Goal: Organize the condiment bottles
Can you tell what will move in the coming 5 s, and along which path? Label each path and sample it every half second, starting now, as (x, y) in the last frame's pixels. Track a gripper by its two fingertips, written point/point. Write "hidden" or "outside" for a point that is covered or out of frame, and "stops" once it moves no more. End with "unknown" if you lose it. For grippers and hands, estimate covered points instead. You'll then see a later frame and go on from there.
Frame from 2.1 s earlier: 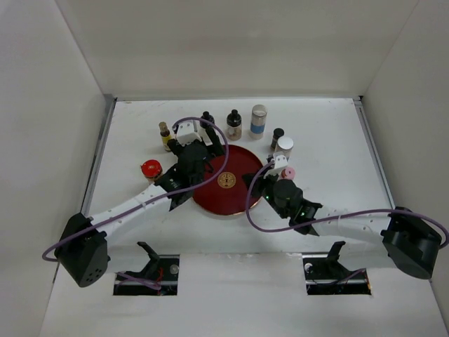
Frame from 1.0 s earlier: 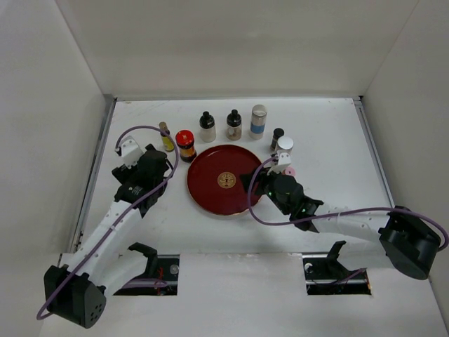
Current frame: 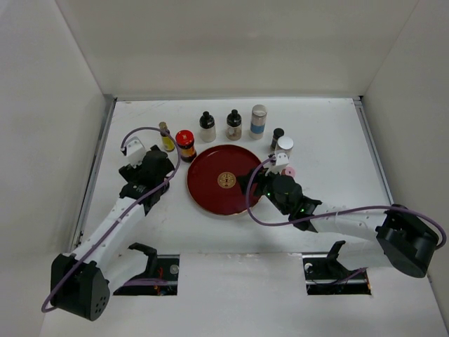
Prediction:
robot's left gripper: (139, 176)/(160, 163) (141, 181)/(164, 169) (145, 176)/(162, 168) (157, 162)/(176, 156) (199, 151)/(217, 149) (209, 141)/(229, 140) (186, 126)/(210, 121) (174, 144)/(198, 139) (174, 145)/(195, 140) (175, 143)/(193, 141) (189, 151)/(208, 150)
robot's right gripper: (237, 177)/(252, 174) (237, 178)/(252, 175) (235, 179)/(253, 175) (235, 178)/(254, 174) (257, 169)/(261, 168) (253, 169)/(264, 168) (250, 169)/(265, 169) (247, 171)/(266, 170) stops

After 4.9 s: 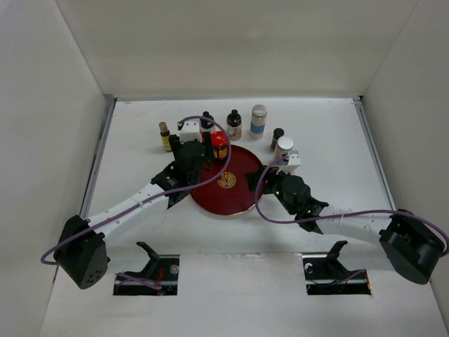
small yellow-label bottle: (166, 137) (166, 137) (166, 137) hidden hidden hidden hidden (173, 164) (198, 178) (202, 181) (202, 181)
robot's left gripper: (185, 143)/(205, 141) (191, 163)/(209, 163) (190, 155)/(213, 153) (163, 138)/(184, 130) (154, 127)/(172, 119) (159, 127)/(167, 124) (157, 135)/(164, 132) (163, 151)/(172, 149) (193, 164)/(201, 164) (196, 165)/(209, 166) (187, 152)/(210, 150)
robot's right gripper: (246, 173)/(264, 172) (246, 172)/(264, 171) (246, 172)/(264, 171) (248, 173)/(262, 172) (248, 174)/(258, 173) (246, 175)/(257, 173) (244, 175)/(259, 173) (244, 175)/(259, 173) (246, 172)/(261, 171) (250, 170)/(262, 170) (252, 162)/(256, 161)

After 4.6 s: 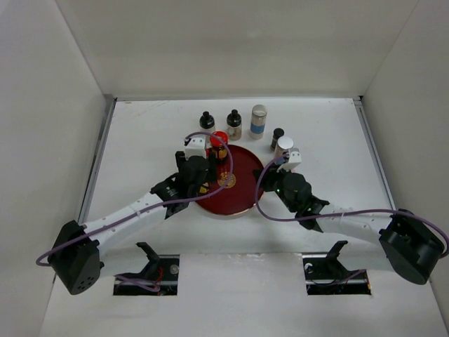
black-capped bottle of white powder: (207, 127) (207, 127) (207, 127) (207, 127) (206, 127) (203, 124) (209, 118) (245, 144) (243, 149) (240, 151) (239, 151)
robot's left gripper: (193, 164)/(212, 165) (182, 152)/(203, 150) (168, 165)/(185, 157) stops
robot's right gripper: (253, 170)/(260, 169) (248, 150)/(253, 150) (215, 108)/(228, 106) (201, 113)/(213, 111) (199, 115)/(208, 113) (200, 115)/(205, 114) (205, 86)/(210, 87) (249, 118)/(254, 118) (243, 141)/(248, 141) (239, 135)/(247, 134) (230, 126)/(244, 124)

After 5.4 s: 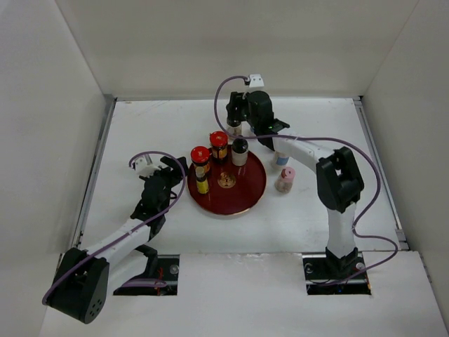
black-capped bottle of brown seasoning: (234, 125) (232, 125) (229, 124) (229, 122) (230, 131) (223, 163) (220, 170) stops
robot's right gripper: (227, 107)/(240, 105) (226, 115)/(236, 114) (227, 111)/(232, 111) (234, 86)/(239, 86) (231, 117)/(237, 116) (220, 149)/(225, 147) (214, 155)/(226, 151) (248, 110)/(254, 110) (250, 111)/(269, 111) (252, 112)/(265, 112) (258, 111)/(273, 110)

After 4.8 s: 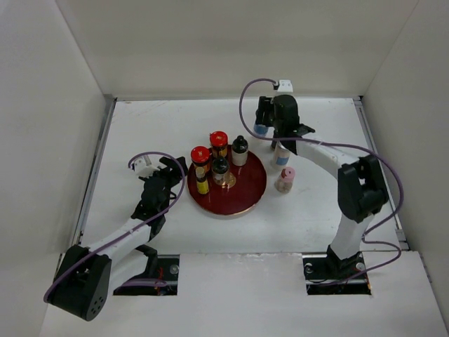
silver-lidded blue-label shaker: (262, 121) (259, 145) (251, 159) (253, 159) (253, 159) (253, 159) (253, 159) (253, 159) (253, 159) hidden hidden
silver-lidded blue-label shaker: (283, 153) hidden (283, 153) (283, 153) (283, 153) (283, 153) (283, 149) (272, 147) (240, 159) (237, 171) (237, 171)
robot's right gripper: (257, 112)/(271, 111) (254, 133)/(269, 131) (246, 147)/(260, 144) (243, 145)/(263, 142) (276, 136)/(295, 140) (278, 138)/(295, 141) (278, 139)/(293, 142) (271, 121)/(288, 122) (230, 145)/(246, 140) (229, 155)/(243, 151) (228, 156)/(242, 152)

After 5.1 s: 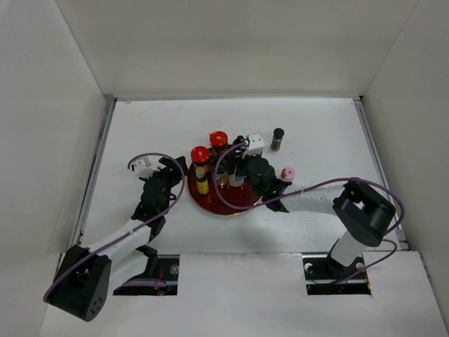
small black-lidded spice jar: (277, 139) hidden (277, 139) (277, 138) (269, 133) (251, 122) (217, 179) (216, 192) stops
robot's right gripper: (227, 156)/(242, 152) (242, 134)/(248, 133) (276, 127)/(292, 131) (269, 129)/(284, 132) (276, 131)/(285, 133) (251, 118)/(261, 116) (210, 182)/(219, 176) (210, 192)/(219, 187) (208, 190)/(222, 181) (276, 155)/(294, 158) (278, 171)/(293, 173)

